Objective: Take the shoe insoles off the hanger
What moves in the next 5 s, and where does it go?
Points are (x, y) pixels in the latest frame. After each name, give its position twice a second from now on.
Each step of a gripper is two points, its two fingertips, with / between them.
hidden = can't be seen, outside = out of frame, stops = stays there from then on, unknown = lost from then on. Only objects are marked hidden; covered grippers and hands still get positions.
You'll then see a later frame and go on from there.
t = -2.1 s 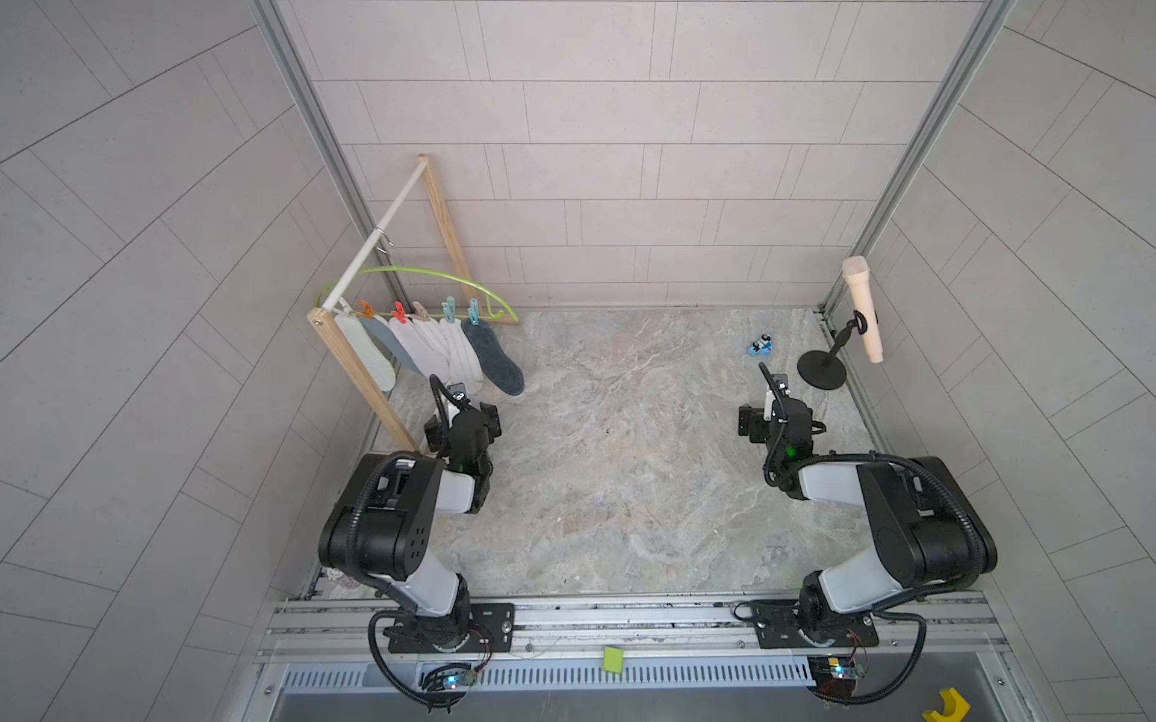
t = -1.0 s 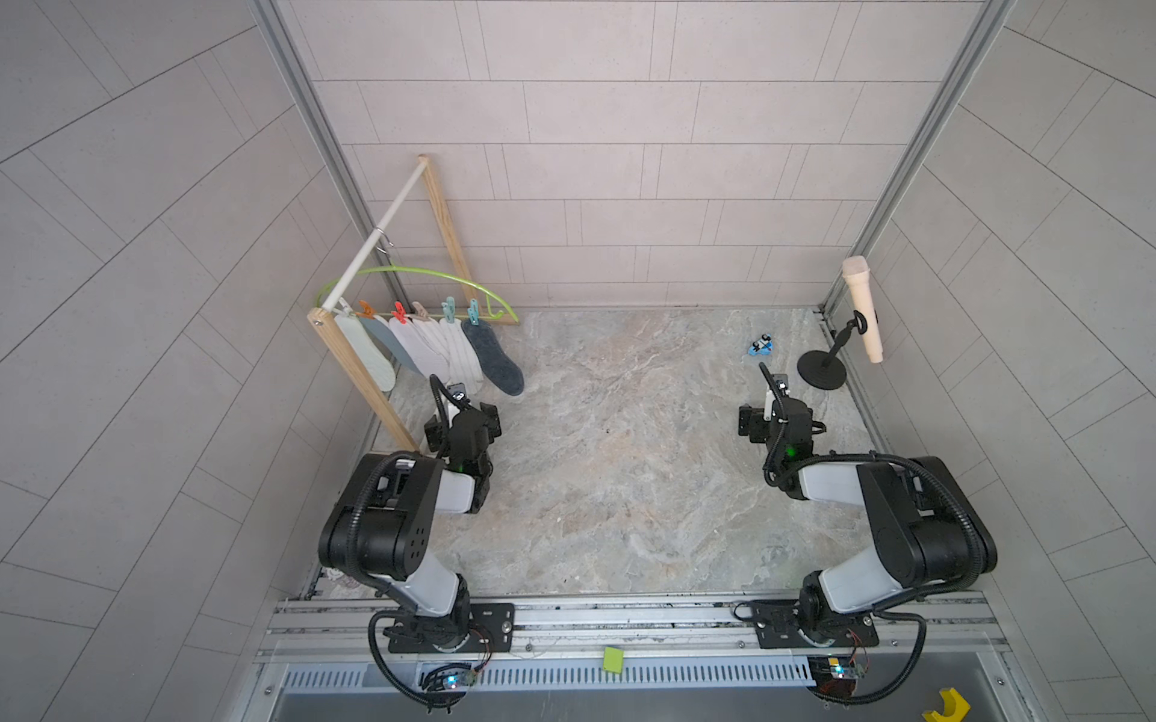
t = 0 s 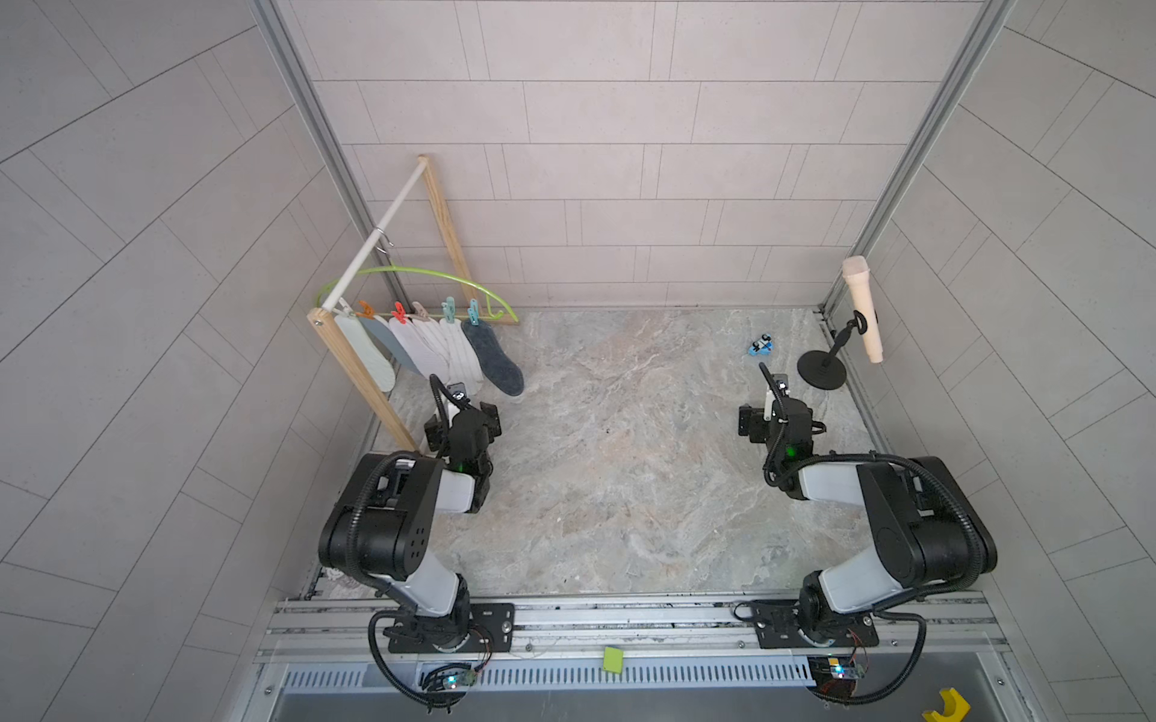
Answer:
left gripper: (433, 413)/(493, 403) (421, 407)/(482, 394) (403, 403)/(468, 386) (385, 400)/(450, 383) (369, 413)/(431, 401) (352, 426)/(412, 419) (336, 460)/(395, 434) (352, 440)/(403, 413) (354, 422)/(403, 397) (356, 403)/(403, 383) (362, 398)/(400, 382)
right gripper: (742, 408)/(802, 410) (769, 399)/(831, 403) (807, 386)/(868, 391) (799, 370)/(850, 375) (687, 376)/(727, 372) (574, 383)/(605, 370) (579, 396)/(610, 381) (603, 379)/(634, 365) stops

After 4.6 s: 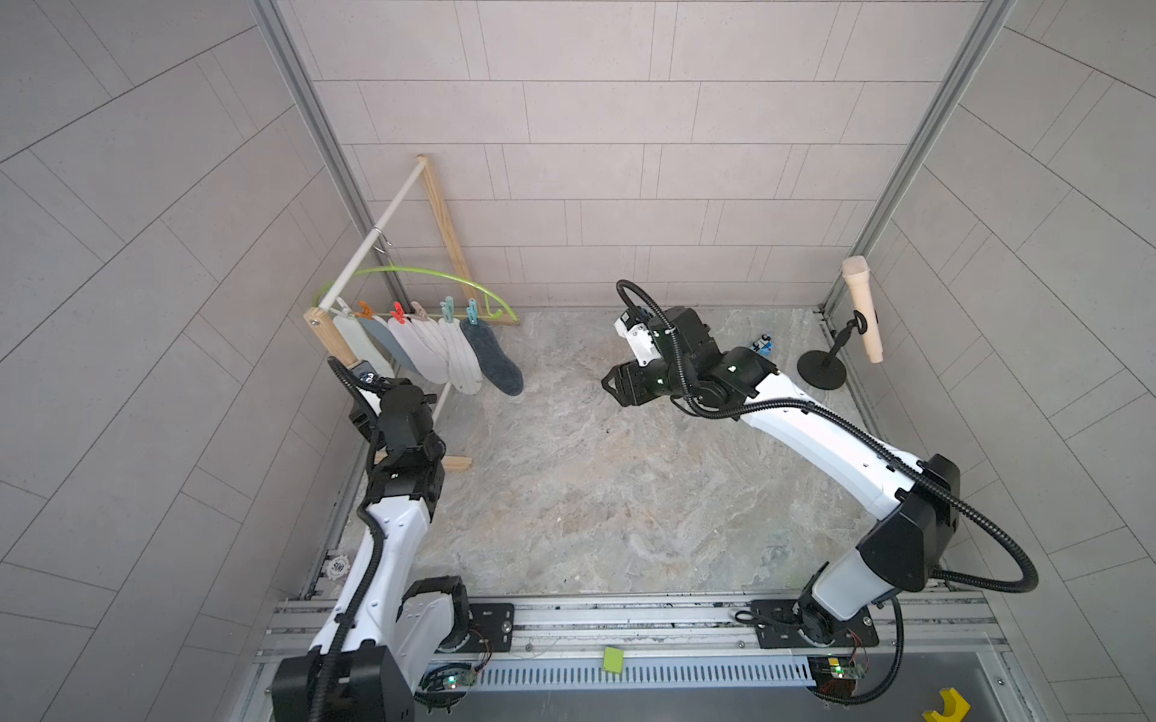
wooden rack with white rails: (401, 318) (404, 318) (406, 318) (406, 318) (405, 317) (406, 315) (412, 314) (451, 323) (511, 330) (582, 341) (624, 348)
green clip hanger: (417, 294) (420, 294) (422, 294) (421, 294) (420, 294) (423, 290) (430, 290) (464, 299) (524, 309) (590, 326) (624, 336)
dark blue-grey insole with white underside: (491, 357) (495, 357) (498, 357) (495, 357) (495, 356) (498, 348) (503, 348) (531, 365) (580, 380) (626, 409) (642, 428)
left gripper: (356, 401)/(403, 381) (364, 397)/(399, 383) (371, 395)/(396, 386) (374, 404)/(397, 394) (369, 400)/(395, 389) (370, 392)/(392, 382) (375, 390)/(394, 381) (398, 397)/(417, 389) (434, 392)/(452, 384) (484, 379)/(501, 374) (511, 369)/(525, 365)
right gripper: (601, 379)/(632, 363) (603, 378)/(633, 362) (606, 376)/(635, 360) (612, 370)/(639, 354) (610, 370)/(639, 354) (609, 370)/(638, 354) (609, 369)/(637, 353) (633, 353)/(660, 337) (680, 330)/(706, 315) (713, 316)/(739, 301) (720, 312)/(746, 300)

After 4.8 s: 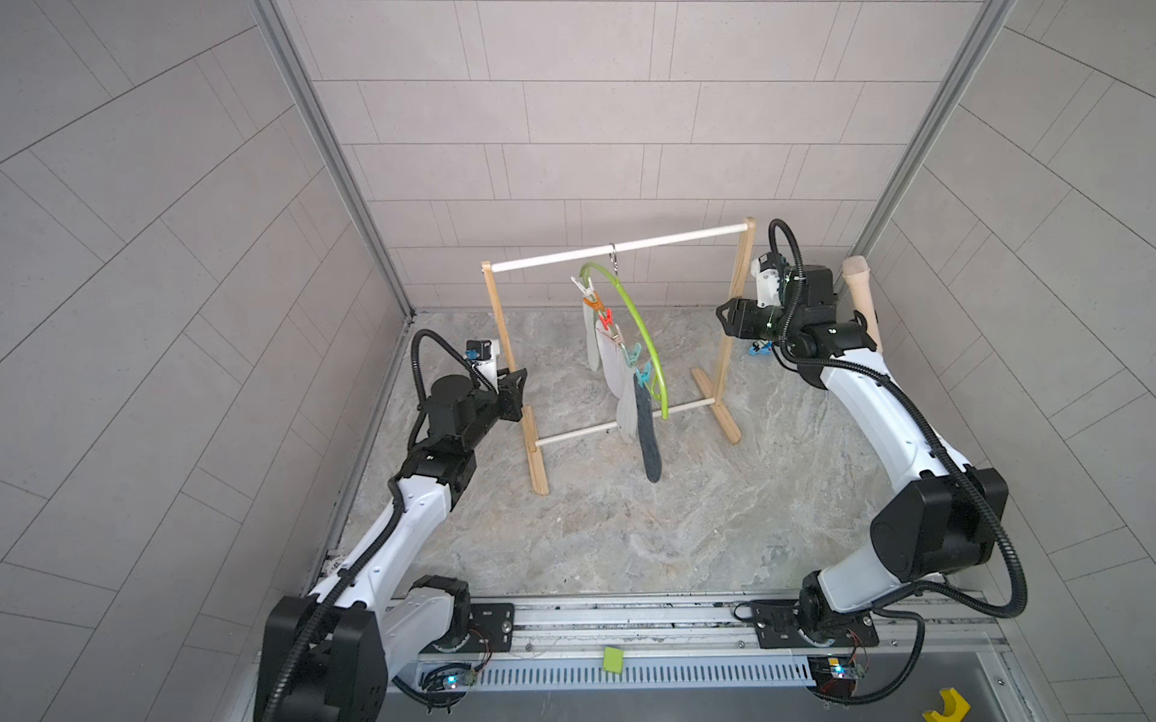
wooden rack with white rails: (621, 348) (627, 348) (632, 347) (642, 350) stops
dark blue-grey insole with white underside: (647, 428) (636, 428) (624, 429) (621, 434) (639, 443) (633, 438) (636, 432) (629, 448) stops
left gripper: (509, 372)/(524, 368) (513, 365)/(527, 361) (516, 358)/(531, 354) (521, 353)/(535, 350) (522, 359)/(536, 356) (522, 354)/(536, 352) (521, 349)/(538, 346) (503, 379)/(534, 381) (482, 381)/(518, 382) (482, 401)/(522, 400) (521, 432)/(562, 435)
right gripper: (717, 310)/(744, 298) (725, 313)/(748, 303) (732, 316)/(751, 308) (743, 330)/(758, 324) (749, 343)/(763, 338) (747, 343)/(763, 338) (745, 341)/(761, 337) (737, 354)/(764, 345) (745, 354)/(773, 348) (754, 372)/(783, 365) (702, 400)/(727, 393)

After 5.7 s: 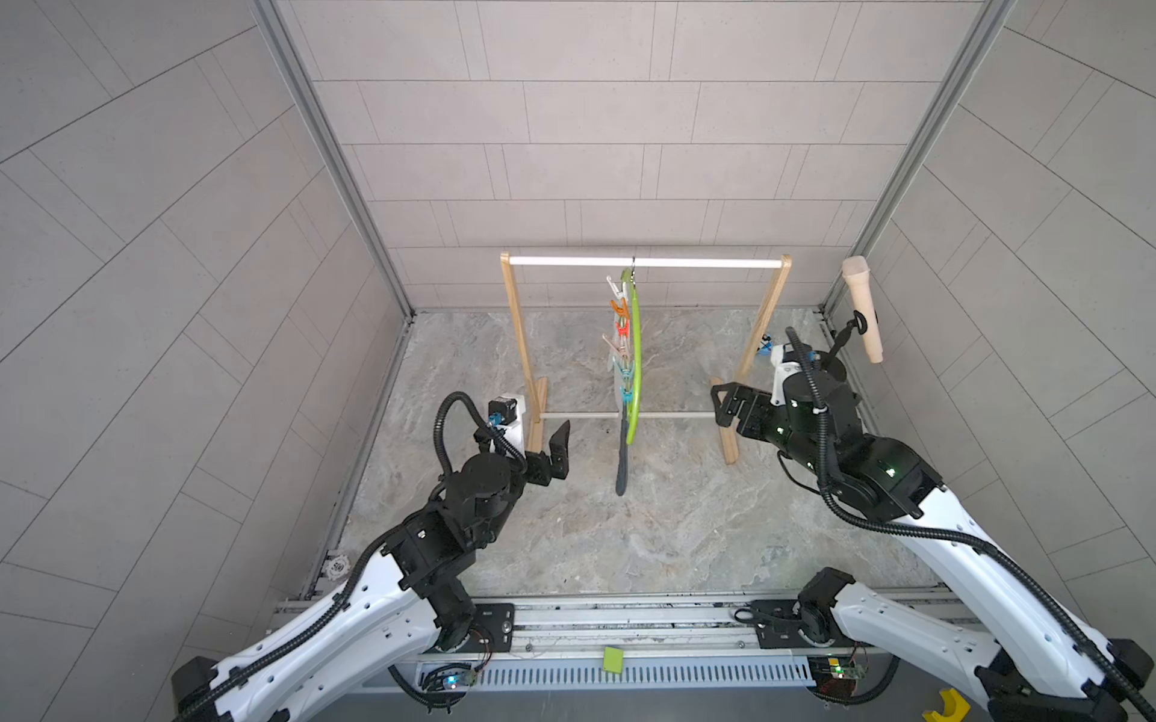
dark blue-grey insole with white underside: (623, 448) (623, 447) (623, 446) (625, 446) (625, 446) (617, 445) (607, 436) (594, 422) (586, 414) stops
left gripper: (526, 421)/(567, 421) (556, 445)/(595, 449) (587, 469)/(623, 477) (601, 460)/(634, 466) (610, 451)/(638, 455) (609, 454)/(623, 456) (600, 447)/(609, 449) (584, 435)/(593, 436) (575, 427)/(584, 429) stops
right gripper: (712, 388)/(737, 383) (696, 392)/(719, 382) (681, 395)/(701, 381) (676, 392)/(695, 375) (676, 392)/(695, 375) (668, 392)/(689, 374) (663, 390)/(686, 371) (659, 386)/(686, 366) (643, 380)/(669, 360) (620, 372)/(641, 352) (620, 373)/(633, 360)

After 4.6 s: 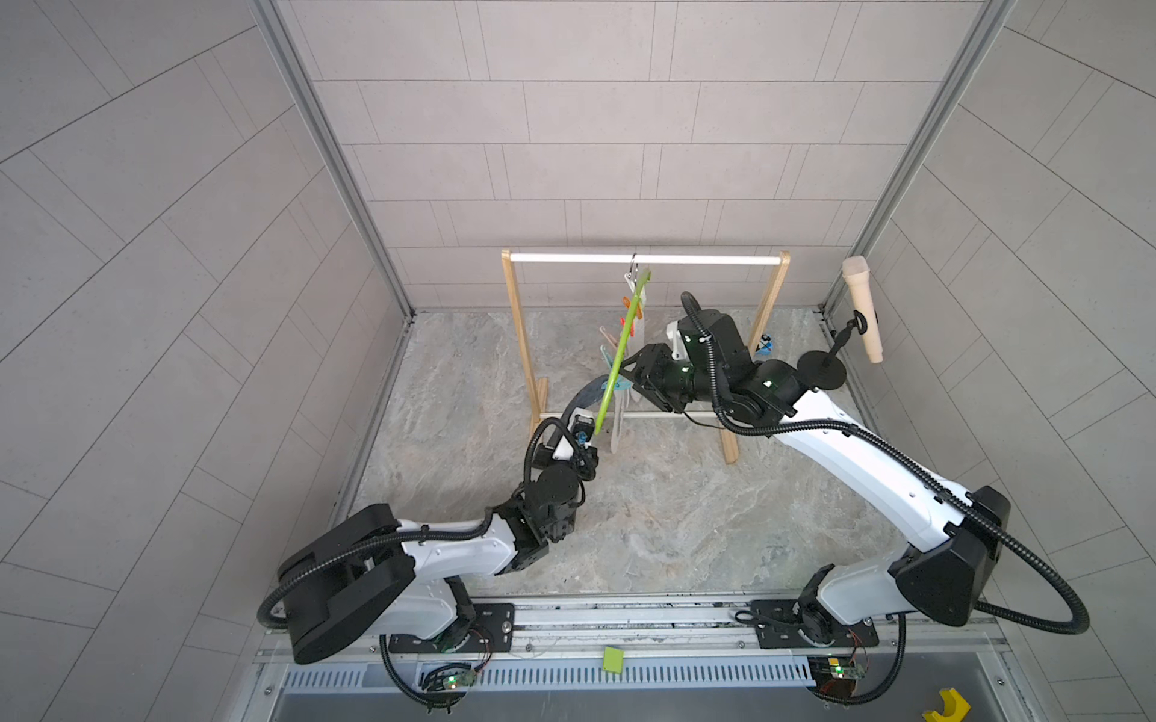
dark blue-grey insole with white underside: (582, 410) (582, 410) (582, 410) (580, 410) (575, 413) (559, 420) (548, 422) (542, 422) (558, 400) (585, 367) (612, 334)
left gripper: (571, 422)/(580, 424) (571, 422)/(580, 424) (571, 422)/(580, 424) (571, 423)/(580, 424) (566, 425)/(575, 427) (554, 430)/(562, 432) (545, 431)/(552, 433) (539, 431)/(546, 433) (553, 404)/(559, 406) (577, 362)/(581, 366) (601, 321)/(603, 326)
right gripper: (620, 372)/(639, 352) (620, 374)/(630, 363) (618, 375)/(623, 370) (616, 377)/(621, 372) (614, 377)/(620, 372) (617, 377)/(623, 369) (634, 378)/(648, 366) (658, 380)/(684, 364) (663, 365)/(685, 352) (656, 341)/(670, 336) (650, 317)/(655, 319)

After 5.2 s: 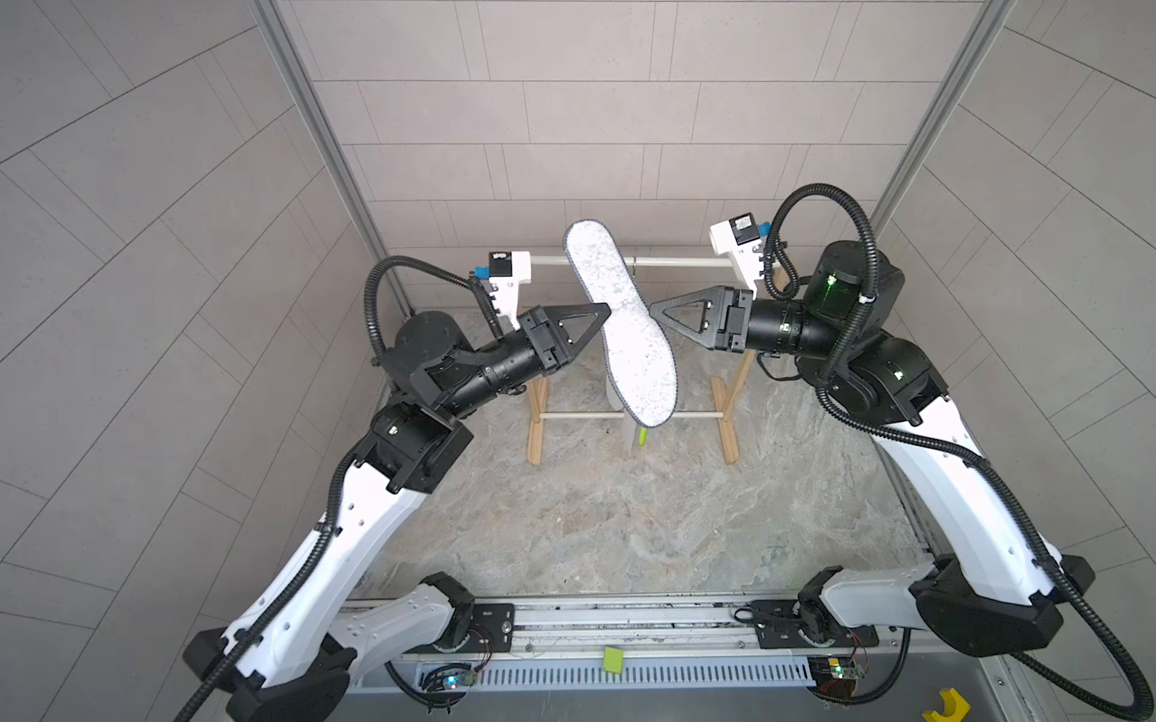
dark blue-grey insole with white underside: (621, 323) (630, 321) (630, 319) (721, 282) (764, 352) (727, 481) (717, 499) (709, 511) stops
left gripper: (609, 307)/(610, 312) (616, 301)/(618, 307) (614, 296)/(618, 303) (569, 273)/(576, 282) (491, 329)/(499, 345) (484, 399)/(499, 398) (486, 403)/(502, 401) (488, 406)/(504, 404) (488, 406)/(506, 404) (491, 406)/(509, 406) (499, 408)/(517, 408)
right gripper: (648, 309)/(650, 314) (648, 309)/(650, 316) (648, 305)/(648, 310) (742, 274)/(741, 280) (782, 350)/(780, 356) (741, 465)/(739, 470) (730, 484)/(729, 490) (720, 498)/(720, 503) (719, 493)/(719, 500) (725, 482)/(719, 497) (732, 464)/(721, 482)

